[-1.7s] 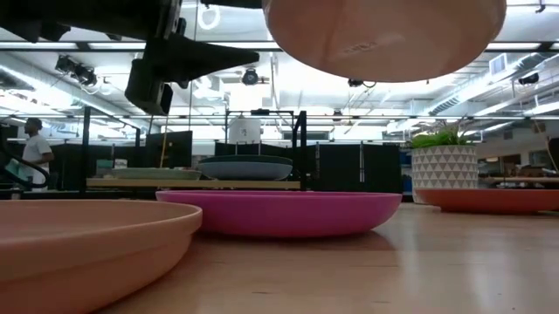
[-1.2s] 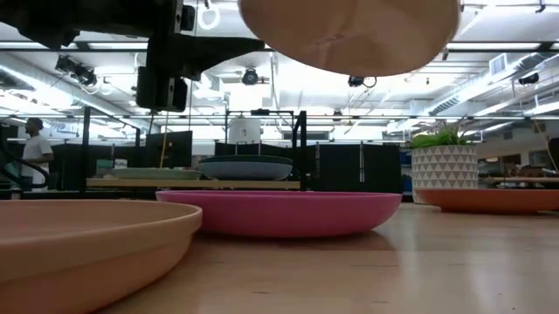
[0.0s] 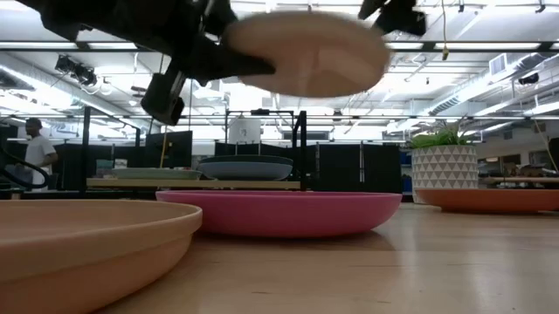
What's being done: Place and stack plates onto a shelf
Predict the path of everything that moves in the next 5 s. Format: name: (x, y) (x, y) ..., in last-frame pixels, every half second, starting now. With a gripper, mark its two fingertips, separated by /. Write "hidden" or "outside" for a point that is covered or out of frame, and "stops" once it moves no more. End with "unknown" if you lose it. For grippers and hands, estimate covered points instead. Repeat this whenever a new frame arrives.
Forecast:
beige plate: (307, 54) (228, 109) (181, 140) (163, 153) (158, 164) (156, 170) stops
terracotta orange plate: (44, 251) (44, 251) (44, 251) (44, 251) (44, 251) (44, 251) (44, 251) (44, 251) (44, 251) (44, 251) (46, 215)
robot's left gripper: (274, 61)/(272, 68) (224, 103)/(223, 108) (190, 139)/(189, 142) (177, 149)/(176, 153) (172, 147)/(171, 153) (132, 139)/(118, 127) (36, 126)/outside outside outside outside outside
robot's right gripper: (360, 20)/(367, 40) (378, 12)/(382, 23) (387, 49)/(389, 58) (384, 43)/(386, 54) (384, 42)/(385, 54) (382, 52)/(383, 63) (345, 45)/(347, 55) (322, 78)/(326, 82) (308, 88)/(314, 89) (302, 92)/(308, 94) (301, 93)/(306, 96)

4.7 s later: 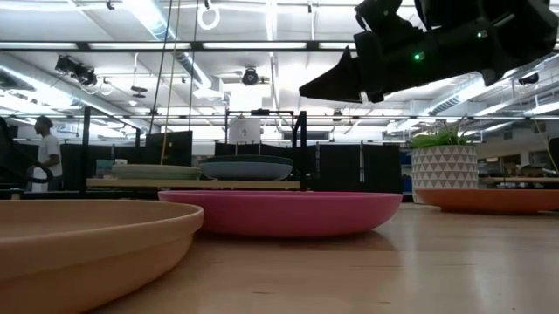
terracotta orange plate: (45, 251) (46, 191) (47, 130) (63, 81) (128, 78) (162, 97) (166, 128) (158, 150) (157, 158) (157, 163) (156, 167)
robot's left gripper: outside outside outside outside (105, 80)/(104, 80) (141, 97)/(141, 97) (169, 126)/(169, 127) (163, 149)/(163, 149) (166, 154)/(167, 155) (170, 144)/(171, 144) (128, 114)/(125, 107)
robot's right gripper: (301, 93)/(306, 95) (301, 94)/(306, 96) (301, 96)/(306, 98) (301, 95)/(305, 97) (300, 94)/(304, 96) (300, 94)/(304, 96) (301, 97)/(304, 99) (302, 101)/(305, 103) (302, 101)/(305, 103) (303, 104)/(306, 105) (305, 109)/(308, 111)

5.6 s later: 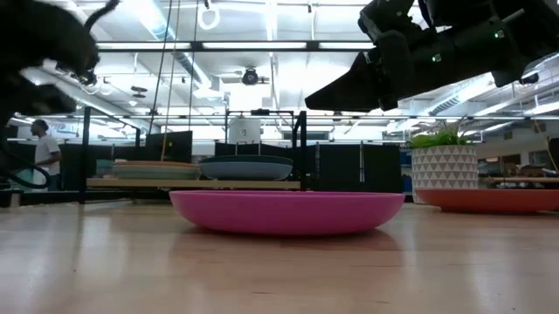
peach plate: hidden hidden hidden hidden hidden hidden hidden hidden hidden (65, 143) (134, 157)
pink plate: (286, 212) (286, 212) (286, 212) (286, 212) (286, 212) (286, 212) (286, 212) (286, 212) (286, 212) (286, 212) (298, 212)
robot's left gripper: outside outside outside outside outside outside outside outside (42, 150)/(42, 150) (149, 122)/(149, 122) (179, 142)/(178, 142)

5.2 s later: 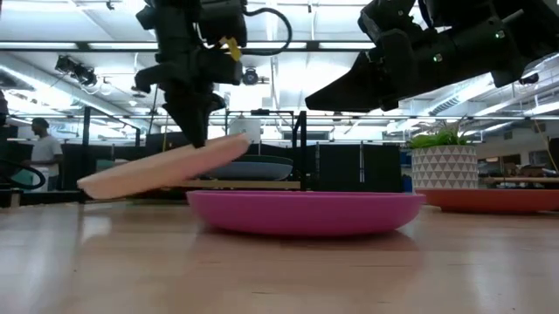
peach plate: (163, 167) (126, 204) (121, 205) (125, 199) (145, 168) (170, 133) (165, 146) (157, 157) (155, 155) (154, 154) (156, 163)
robot's left gripper: (200, 149)/(199, 149) (192, 150)/(186, 149) (147, 173)/(141, 172) (130, 199)/(122, 205) (116, 185)/(115, 186) (166, 116)/(166, 116) (163, 146)/(163, 146) (158, 158)/(158, 158) (158, 148)/(157, 149) (157, 140)/(158, 141) (187, 134)/(183, 125)

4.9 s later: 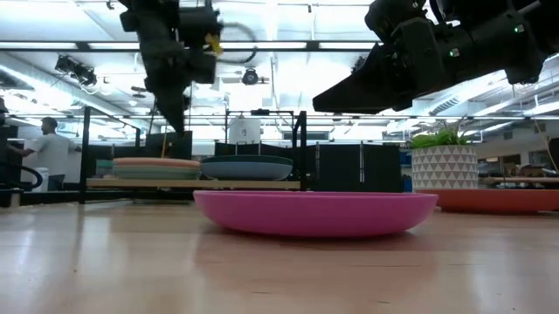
red plate: (496, 200) (496, 200) (496, 200) (496, 200) (492, 200) (413, 152) (286, 72) (270, 104) (253, 137) (247, 153) (247, 158)
robot's left gripper: (180, 135)/(179, 128) (177, 130)/(163, 128) (197, 102)/(178, 101) (161, 123)/(139, 125) (158, 126)/(135, 128) (144, 132)/(122, 134) (144, 10)/outside outside outside outside outside
robot's right gripper: (315, 105)/(315, 108) (332, 115)/(331, 120) (387, 158)/(388, 153) (484, 186)/(480, 172) (503, 216)/(497, 203) (458, 179)/(458, 178) (316, 53)/(316, 53) (255, 85)/(255, 85) (258, 140)/(258, 139) (255, 131)/(253, 127) (289, 104)/(269, 111)

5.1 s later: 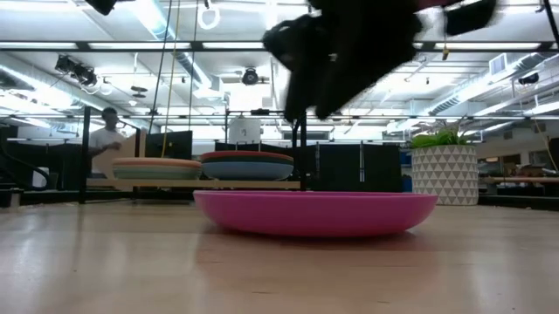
pink plate: (315, 213) (315, 213) (302, 211) (245, 153) (226, 121) (245, 146) (247, 152) stops
robot's left gripper: outside outside outside outside outside outside (144, 22)/(134, 12) (123, 82)/(110, 73) (102, 115)/(88, 110) (104, 87)/(92, 80) (99, 82)/(83, 72)
robot's right gripper: (311, 115)/(286, 118) (412, 188)/(361, 178) (407, 219)/(384, 211) (294, 126)/(291, 125) (242, 126)/(242, 125) (256, 139)/(255, 138) (268, 113)/(266, 111) (314, 162)/(311, 160) (381, 143)/(378, 143) (407, 70)/(404, 74) (420, 73)/(418, 78)

